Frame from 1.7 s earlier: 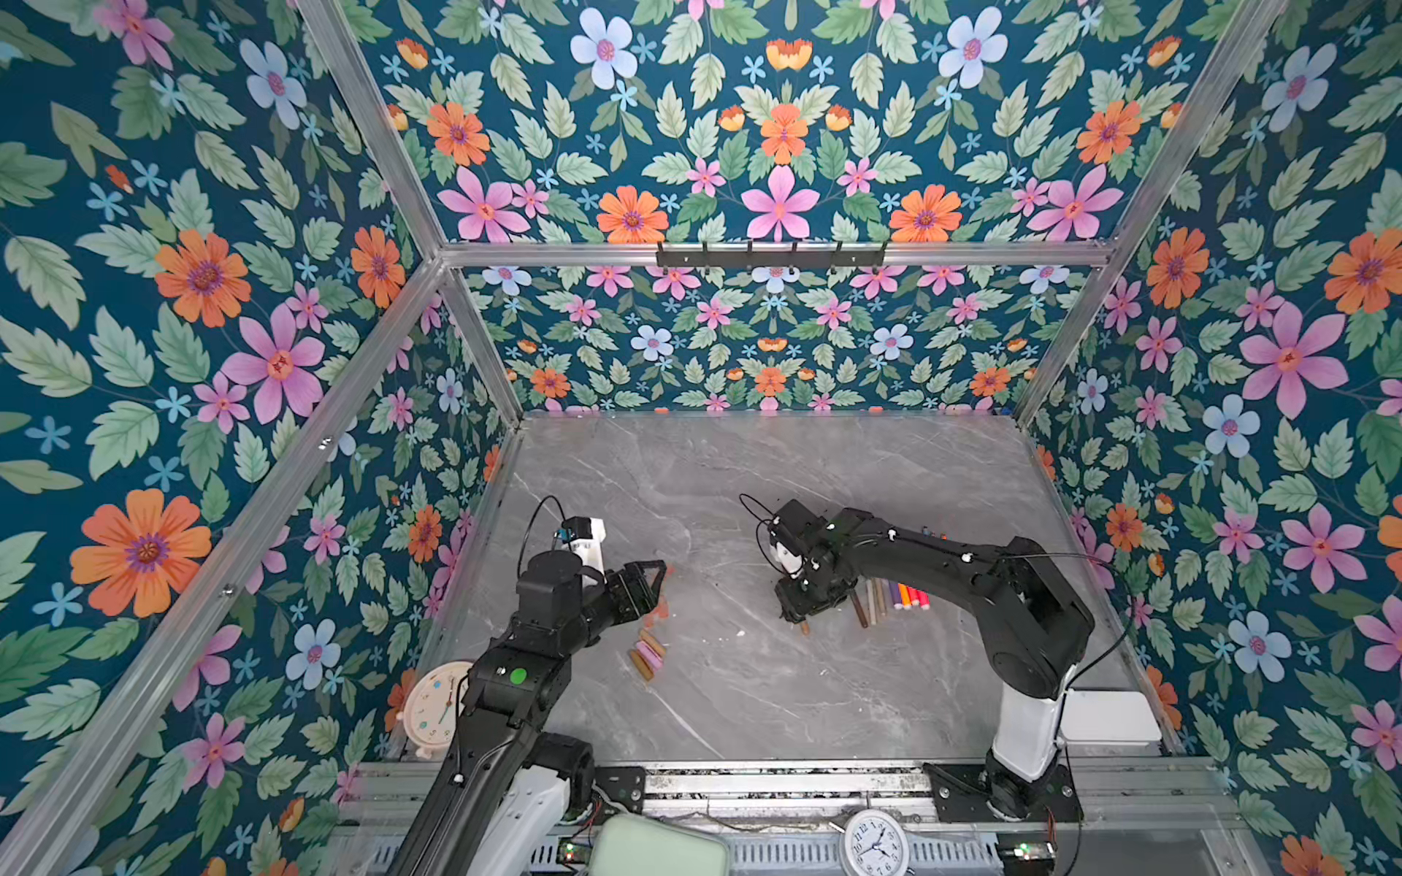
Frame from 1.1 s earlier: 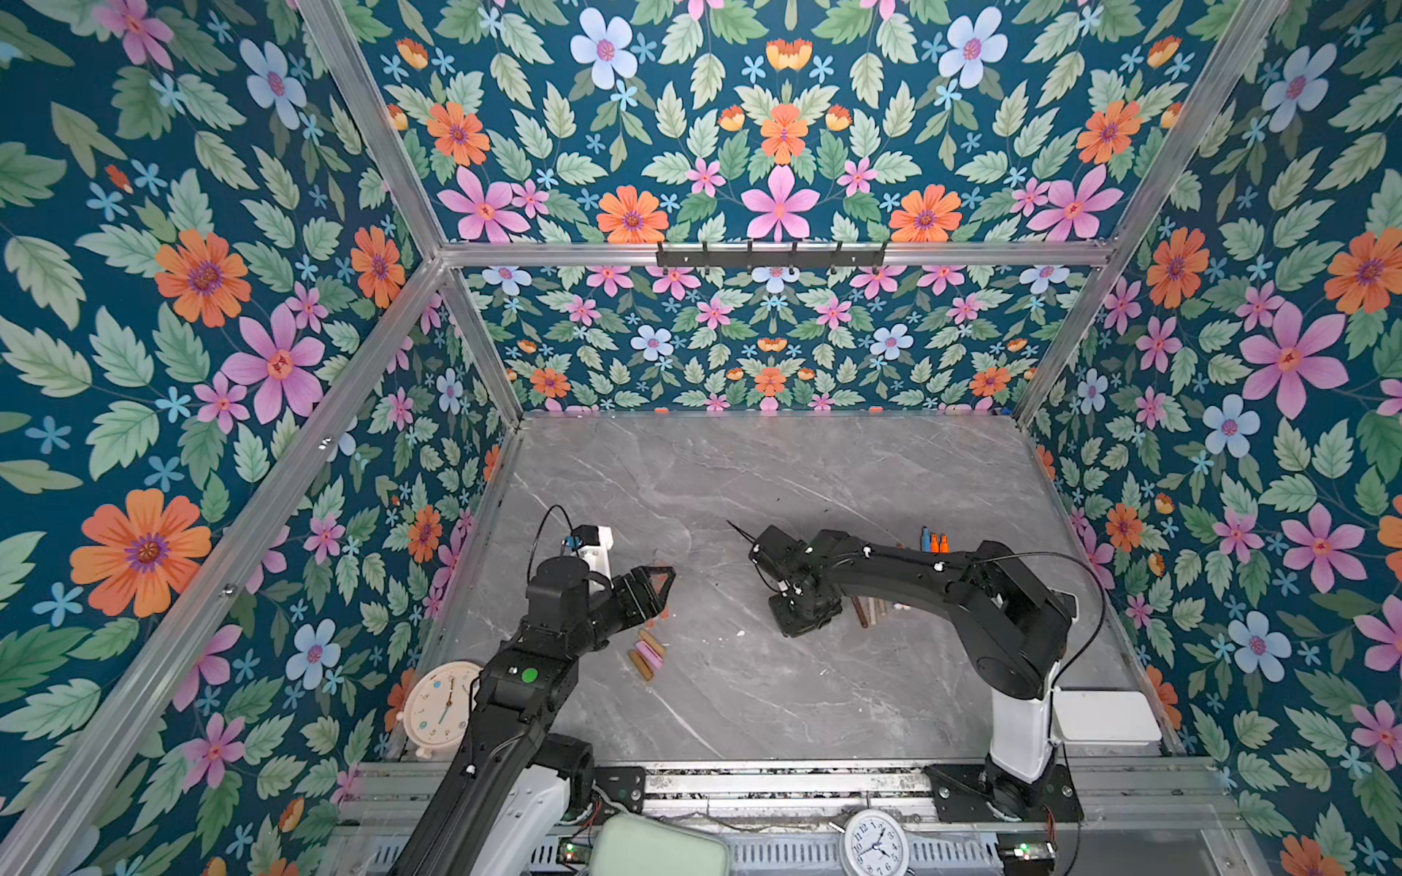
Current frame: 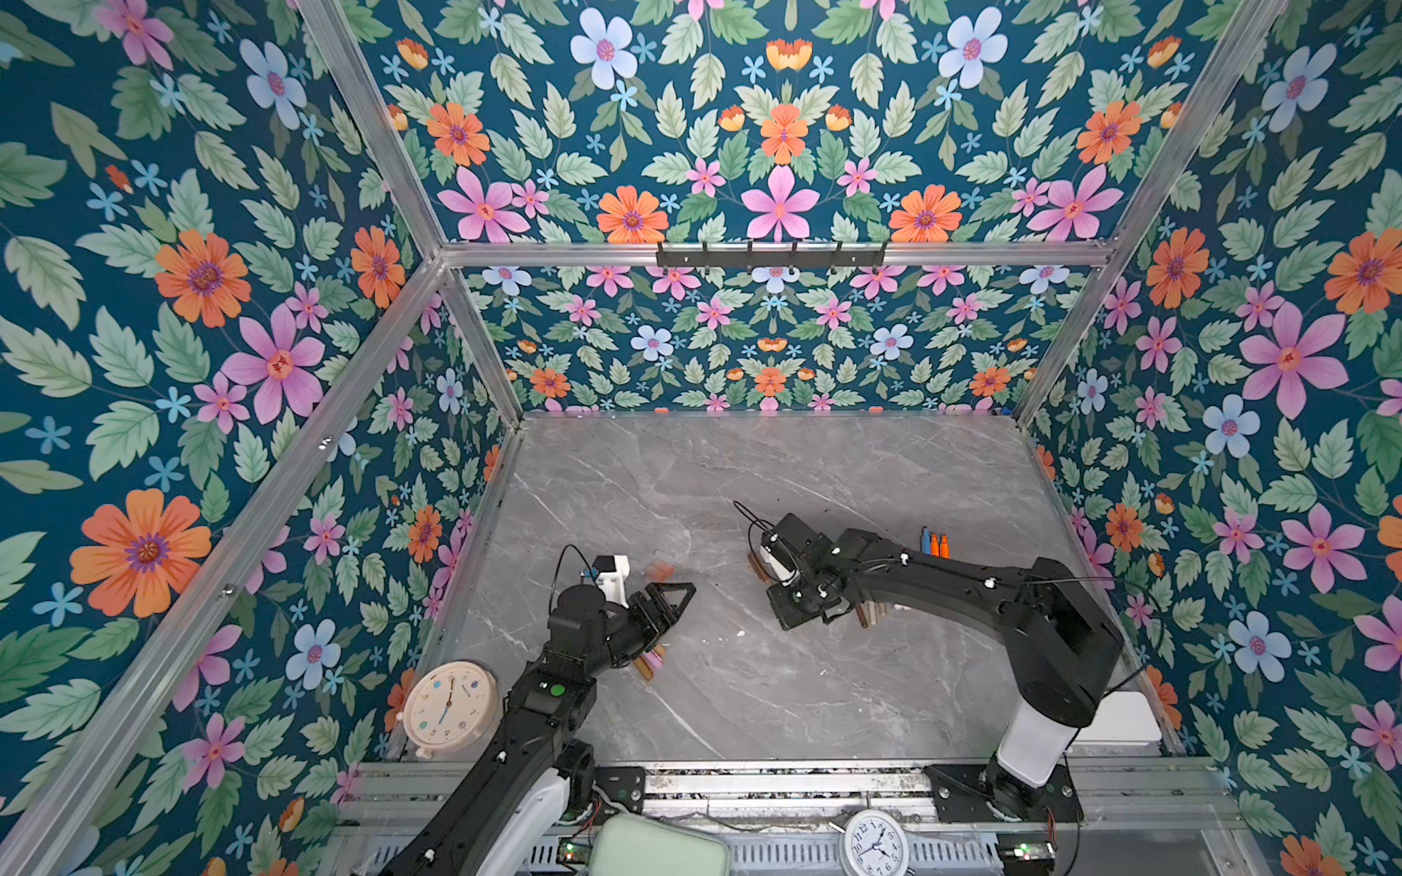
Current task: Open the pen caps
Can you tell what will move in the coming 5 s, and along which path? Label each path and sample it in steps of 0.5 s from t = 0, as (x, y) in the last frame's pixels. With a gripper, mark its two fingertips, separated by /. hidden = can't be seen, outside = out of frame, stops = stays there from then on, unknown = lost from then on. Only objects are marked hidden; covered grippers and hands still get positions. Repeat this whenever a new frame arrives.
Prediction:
brown pen: (775, 591) (785, 615) (793, 628) (796, 625) (799, 622) (803, 620) (799, 613) (795, 623) (820, 620) hidden hidden
brown pen cap: (758, 565) (769, 587) (780, 599) (787, 596) (792, 593) (796, 590) (792, 580) (754, 540) (731, 547) (719, 580) (719, 580)
robot's left gripper: (676, 606)/(692, 587) (736, 593)/(752, 579) (777, 587)/(788, 580) (789, 585)/(791, 584) (793, 585)/(796, 584) (800, 582)/(802, 581) (794, 570)/(797, 569) (756, 528)/(759, 527) (736, 530)/(739, 528) (721, 569)/(723, 568) (721, 570)/(723, 569)
robot's right gripper: (783, 613)/(786, 611) (793, 653)/(796, 652) (803, 652)/(805, 652) (802, 649)/(804, 648) (799, 653)/(813, 648) (798, 647)/(802, 645) (791, 641)/(795, 639) (791, 658)/(795, 657) (814, 648)/(818, 647) (843, 617)/(848, 616) (845, 616)/(857, 613)

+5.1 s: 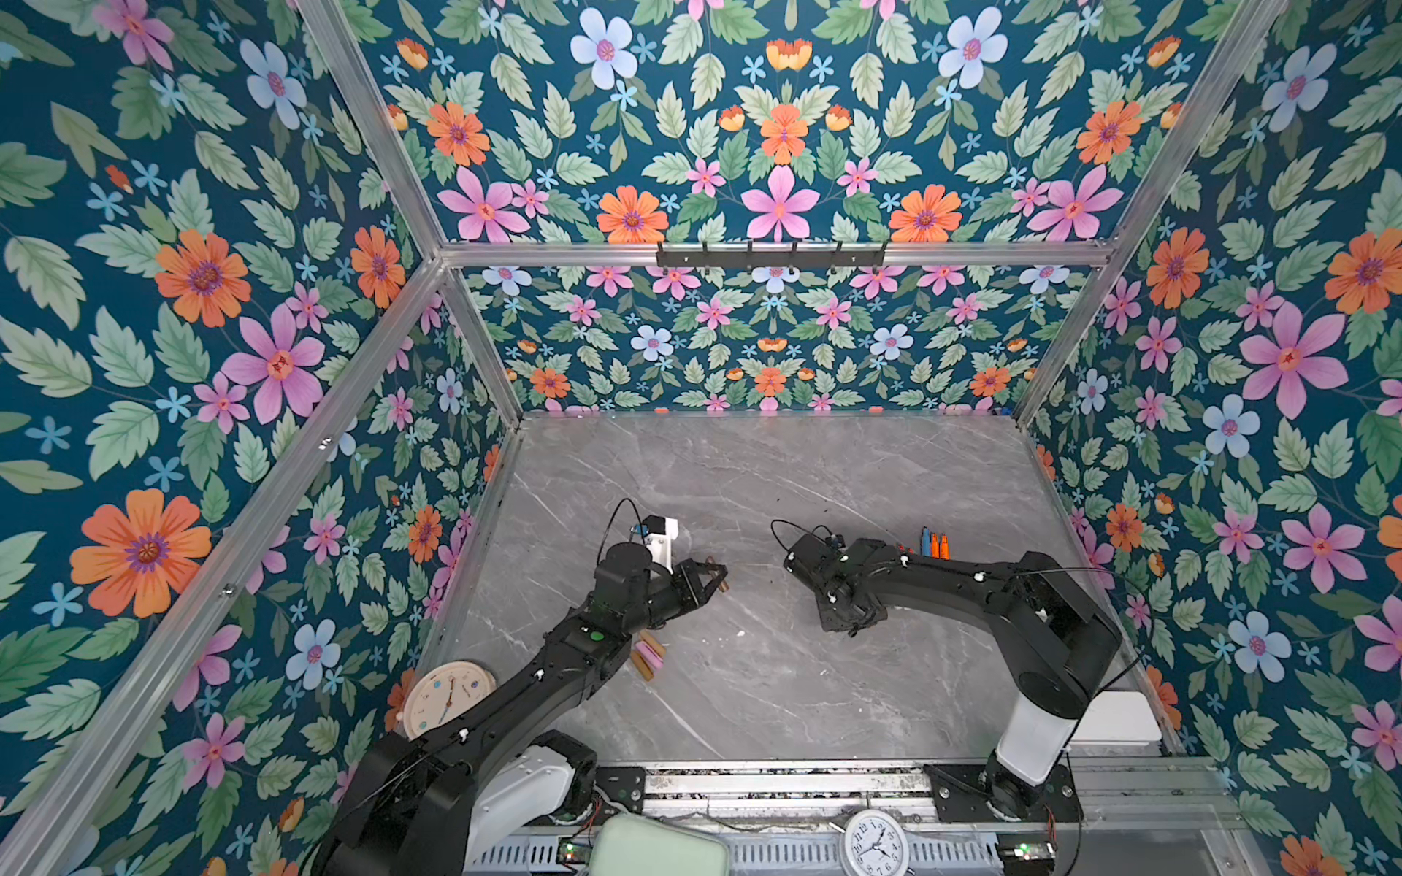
brown pen cap: (719, 580) (690, 593) hidden hidden (673, 626) stops
robot's left gripper: (721, 571)/(724, 570) (690, 586)/(694, 584) (665, 636)/(668, 634) (660, 636)/(664, 633) (656, 633)/(675, 620) (634, 649)/(660, 631) (630, 676)/(655, 658) (645, 655)/(669, 638) (645, 640)/(670, 625) (635, 584)/(680, 567) (601, 557)/(653, 541)
robot's right gripper: (846, 615)/(860, 613) (850, 614)/(864, 612) (841, 612)/(854, 610) (843, 616)/(857, 614) (844, 619)/(857, 617) (848, 625)/(862, 623) (852, 623)/(865, 622) (858, 622)/(872, 621) (874, 605)/(889, 604) (933, 577)/(979, 584) (925, 577)/(989, 577)

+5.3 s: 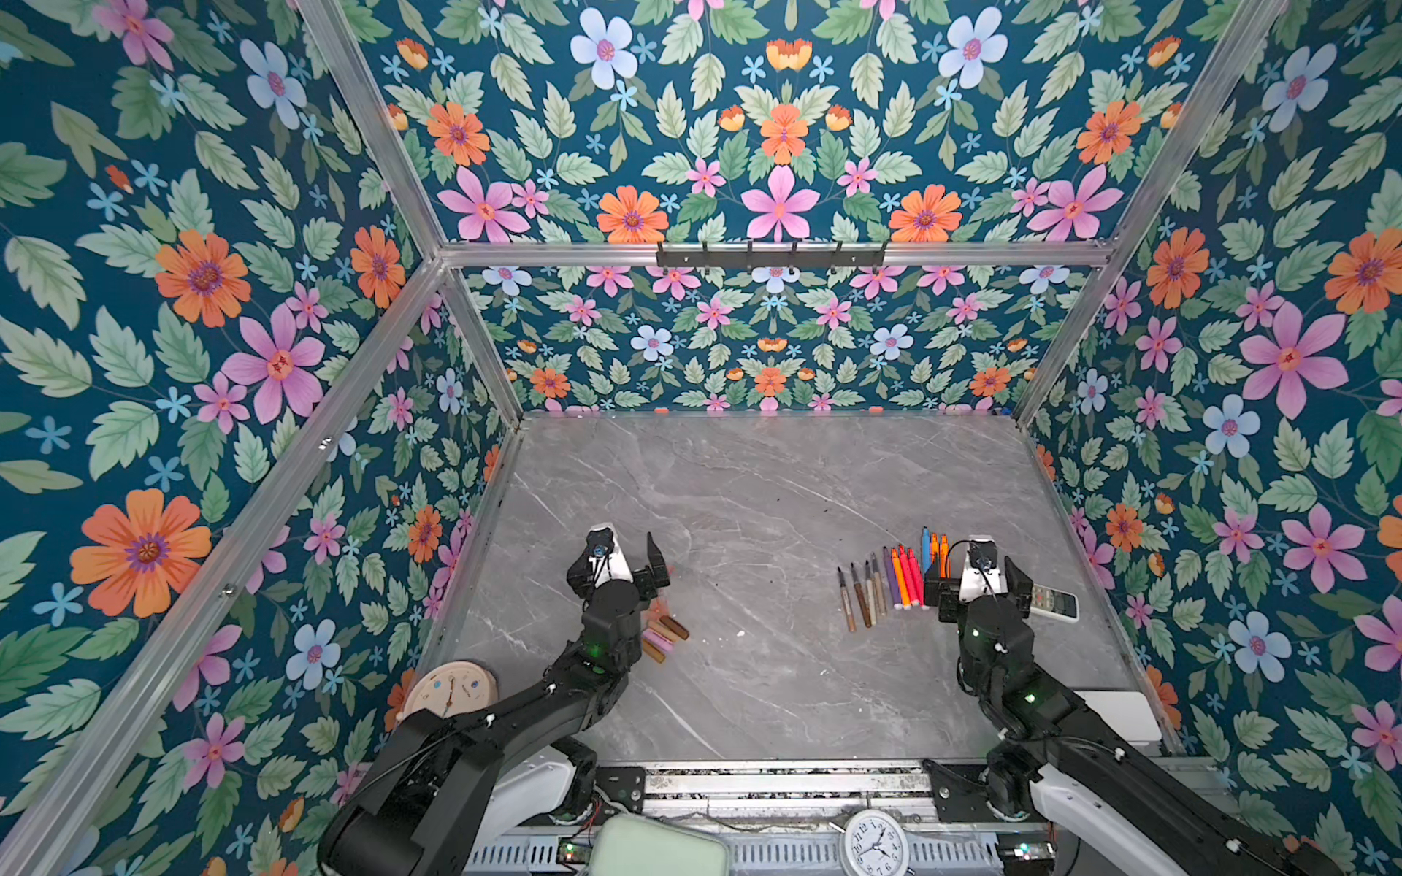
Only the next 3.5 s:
robot's left gripper: (589, 548)/(644, 536) (556, 546)/(612, 531) (528, 564)/(583, 540) (519, 557)/(572, 531) (519, 554)/(570, 526) (532, 548)/(586, 532) (551, 526)/(604, 521) (554, 528)/(606, 523)
robot's right gripper: (938, 557)/(1002, 560) (961, 541)/(1019, 554) (948, 548)/(1003, 558) (935, 540)/(990, 545) stops

